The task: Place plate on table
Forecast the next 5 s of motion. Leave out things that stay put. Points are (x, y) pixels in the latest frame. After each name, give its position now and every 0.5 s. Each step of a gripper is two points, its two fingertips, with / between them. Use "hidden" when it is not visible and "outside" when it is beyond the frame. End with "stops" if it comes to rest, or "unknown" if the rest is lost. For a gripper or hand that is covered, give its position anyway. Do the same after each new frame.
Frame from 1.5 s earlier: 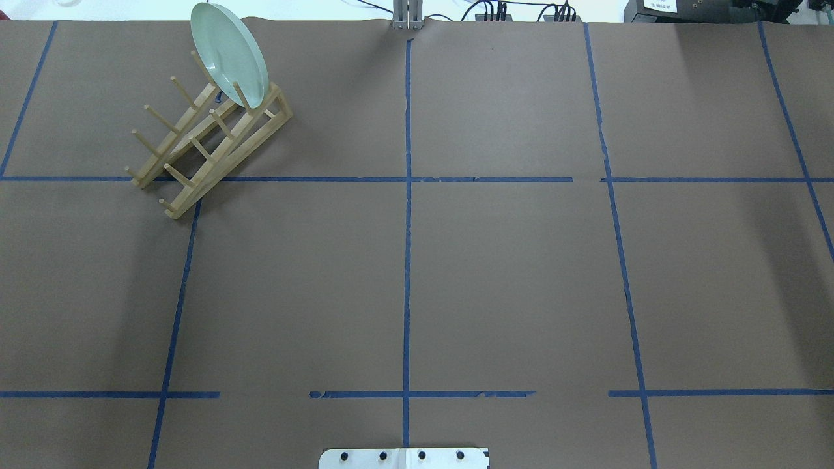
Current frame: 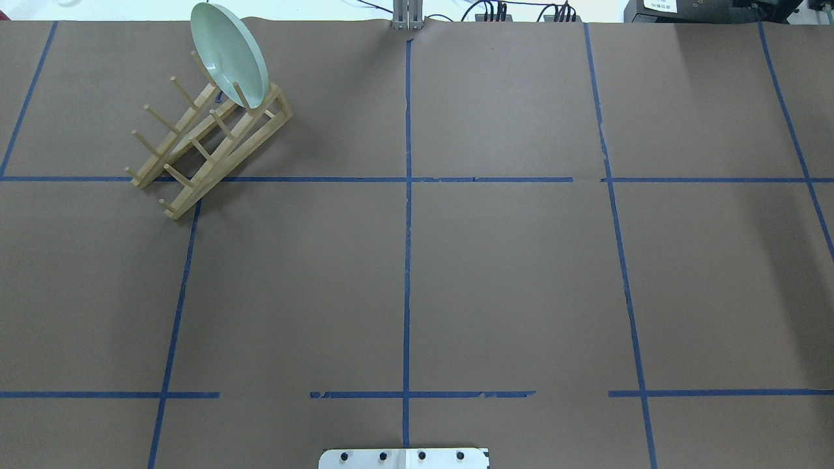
pale green plate: (229, 55) (229, 55) (229, 55) (229, 55) (229, 55) (227, 53) (206, 37) (178, 17) (159, 8) (180, 59) (225, 144)
robot's left gripper: outside (67, 36)/(100, 2) (192, 47)/outside (215, 42)/outside (223, 32)/(236, 4) (231, 18)/(233, 15) outside outside outside outside (273, 122)/(276, 122)

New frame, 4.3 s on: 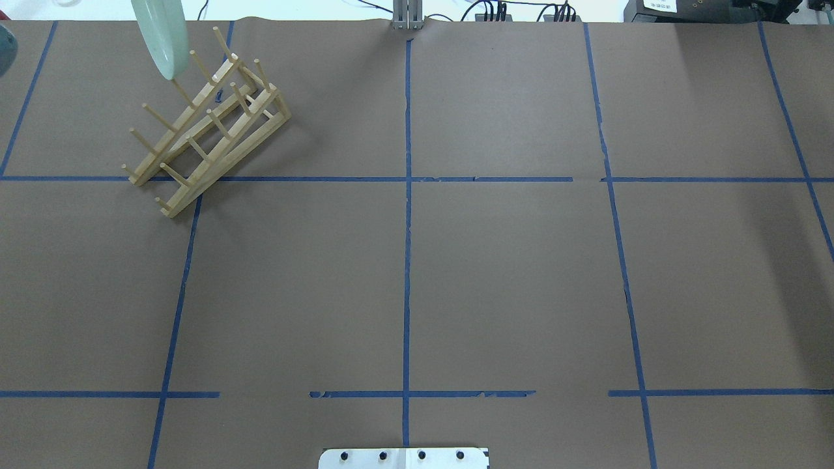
pale green plate: (159, 18) (204, 104) (239, 171) (254, 206) (263, 230) (267, 236) stops
robot's left gripper: outside (244, 66)/(247, 65) (291, 173)/(294, 173) (306, 239)/(308, 240) (310, 252)/(313, 254) (303, 228)/(344, 247) (261, 130)/(318, 157) (171, 21)/(233, 54) outside/(56, 18) outside outside

